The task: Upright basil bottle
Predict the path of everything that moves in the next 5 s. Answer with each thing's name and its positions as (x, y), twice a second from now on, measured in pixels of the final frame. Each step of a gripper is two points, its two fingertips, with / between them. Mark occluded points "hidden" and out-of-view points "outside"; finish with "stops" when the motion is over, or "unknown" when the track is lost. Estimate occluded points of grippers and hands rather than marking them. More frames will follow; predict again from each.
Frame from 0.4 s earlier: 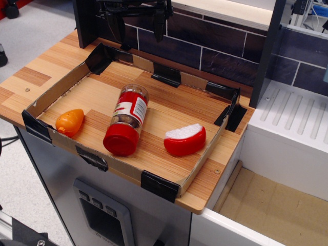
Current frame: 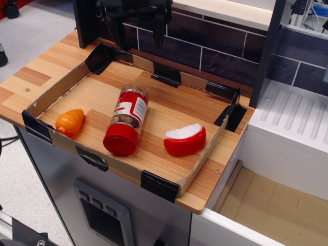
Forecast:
red-capped basil bottle: (127, 120) (127, 120) (127, 120) (127, 120) (127, 120) (125, 120) (125, 120) (125, 107) (126, 94) stops
black robot gripper: (120, 46)/(158, 46) (109, 71)/(149, 73) (99, 97)/(140, 100) (88, 122)/(131, 126) (92, 141)/(135, 145) (95, 144)/(137, 148) (97, 148)/(138, 151) (98, 115)/(139, 115) (99, 83)/(141, 79) (103, 71)/(146, 67) (104, 56)/(148, 51)

